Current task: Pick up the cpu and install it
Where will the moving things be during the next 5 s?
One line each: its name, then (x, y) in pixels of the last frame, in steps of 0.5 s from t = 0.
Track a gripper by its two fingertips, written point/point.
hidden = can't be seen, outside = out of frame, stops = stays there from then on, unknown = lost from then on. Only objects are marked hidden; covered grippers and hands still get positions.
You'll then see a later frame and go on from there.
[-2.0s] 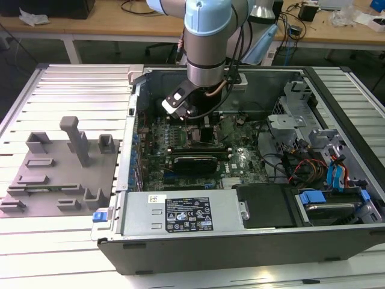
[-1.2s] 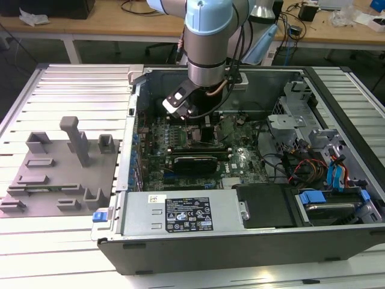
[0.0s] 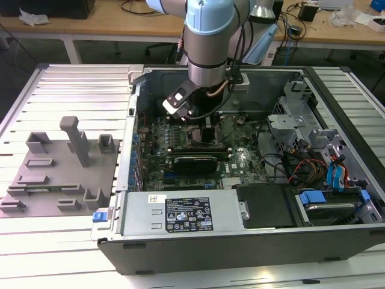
gripper: (205, 144)/(203, 130) (205, 144)/(203, 129) (204, 143)/(203, 129) (204, 143)/(202, 128) (205, 142)/(203, 127) (205, 142)/(203, 127) (204, 138)/(203, 131) (204, 135)/(204, 135) stops

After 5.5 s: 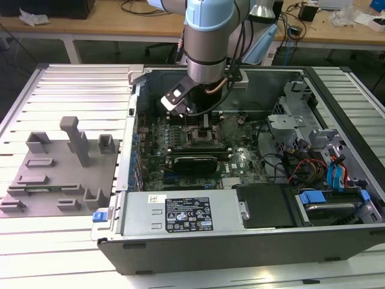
gripper: (202, 136)/(202, 136) (202, 136)/(202, 136) (202, 134)/(202, 134) (203, 126)/(203, 126) (204, 123)/(204, 122) (204, 122)/(204, 122) (204, 122)/(204, 122) (204, 121)/(204, 121) (204, 118)/(204, 118) (206, 118)/(206, 118) (211, 118)/(211, 118)

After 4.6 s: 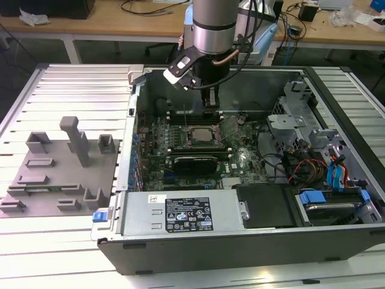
gripper: (207, 118)/(207, 118) (212, 118)/(212, 118) (215, 118)/(215, 118) (219, 118)/(219, 118) (224, 118)/(224, 118) (230, 118)/(230, 118) (236, 118)/(236, 118) (242, 118)/(242, 118) (246, 121)/(246, 121) (244, 123)/(244, 123) (243, 124)/(243, 124)

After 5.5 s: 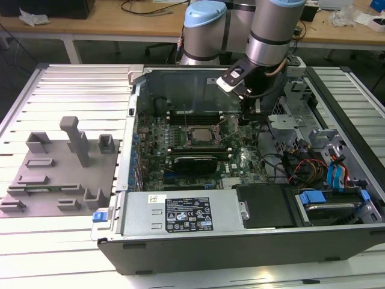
metal CPU retention bracket: (229, 128) (227, 127) (224, 126) (217, 125) (209, 130) (203, 134) stops
gripper: (242, 124)/(242, 124) (238, 124)/(238, 124) (233, 125)/(233, 124) (227, 125)/(227, 124) (221, 125)/(221, 124) (221, 125)/(221, 124) (217, 125)/(217, 125) (208, 127)/(208, 127) stops

